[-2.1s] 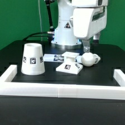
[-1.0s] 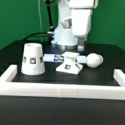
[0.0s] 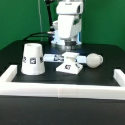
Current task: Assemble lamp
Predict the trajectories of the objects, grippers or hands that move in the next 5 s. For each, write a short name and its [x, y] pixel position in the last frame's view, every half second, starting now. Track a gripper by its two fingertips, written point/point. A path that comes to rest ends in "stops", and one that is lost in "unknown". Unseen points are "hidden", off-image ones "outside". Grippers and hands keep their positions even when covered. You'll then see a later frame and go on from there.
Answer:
white lamp base: [70, 64] [70, 64] [70, 64] [70, 64] [70, 64] [70, 64] [70, 64] [70, 66] [72, 70] [77, 73] [86, 74]
gripper: [69, 50]/[73, 46] [67, 52]/[73, 48] [66, 57]/[71, 53] [68, 56]/[73, 52] [67, 59]/[73, 54] [67, 59]/[71, 55] [67, 59]/[71, 55] [67, 61]/[72, 57] [71, 66]/[76, 61] [70, 66]/[78, 62] [79, 68]/[94, 66]

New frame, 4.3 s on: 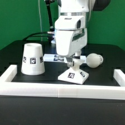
white lamp base: [74, 72] [83, 74] [91, 75] [99, 77] [106, 81] [111, 82] [109, 82] stops
gripper: [71, 66]/[76, 62] [74, 66]/[87, 64] [82, 68]/[98, 66] [90, 69]/[107, 68] [98, 73]/[115, 72] [102, 75]/[120, 73] [94, 66]/[116, 64] [89, 54]/[109, 53] [89, 54]/[109, 53] [83, 52]/[102, 52] [82, 52]/[101, 53]

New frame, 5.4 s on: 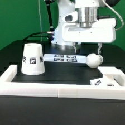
white lamp bulb: [95, 60] [95, 60] [95, 60] [95, 60] [95, 60] [95, 60] [95, 60] [94, 60] [93, 55] [93, 50] [93, 46]
gripper: [80, 54]/[96, 54] [79, 53]/[96, 55] [80, 53]/[97, 54] [82, 53]/[99, 55] [85, 55]/[102, 57] [86, 58]/[102, 60] [86, 60]/[102, 62] [86, 60]/[100, 61] [85, 47]/[100, 46] [85, 48]/[100, 48] [85, 46]/[102, 44]

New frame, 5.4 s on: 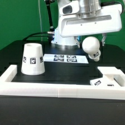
white lamp bulb: [92, 48] [93, 47] [94, 46] [102, 46] [103, 44] [105, 42] [110, 42] [110, 46] [112, 49] [113, 51] [112, 53]
gripper: [82, 48]/[99, 46] [83, 45]/[101, 44] [85, 43]/[103, 43] [93, 42]/[110, 42] [97, 37]/[114, 37] [96, 37]/[113, 38] [100, 36]/[117, 37] [101, 41]/[117, 43] [102, 42]/[119, 43] [105, 44]/[120, 46] [103, 47]/[119, 49]

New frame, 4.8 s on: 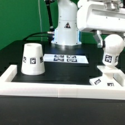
white lamp bulb: [112, 52] [112, 53] [111, 53] [111, 53] [110, 52] [109, 52] [107, 51] [107, 51] [106, 51] [108, 52] [109, 52]
gripper: [104, 47]/[119, 48] [103, 47]/[119, 49] [102, 48]/[119, 50] [100, 43]/[120, 46] [100, 35]/[120, 38] [99, 40]/[119, 41] [102, 43]/[122, 41] [100, 45]/[119, 43] [97, 47]/[115, 45] [100, 47]/[115, 45] [100, 47]/[118, 46]

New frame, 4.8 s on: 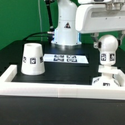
white lamp base: [107, 80] [109, 80] [110, 82] stops
white lamp bulb: [108, 52] [111, 52] [113, 53] [113, 53] [112, 54] [113, 54] [113, 54] stops
gripper: [100, 47]/[116, 45] [102, 47]/[122, 46] [103, 47]/[124, 47] [105, 46]/[124, 48] [107, 47]/[120, 49] [109, 46]/[120, 50] [107, 47]/outside [104, 49]/outside [104, 49]/outside [104, 50]/[124, 47] [110, 52]/[121, 48]

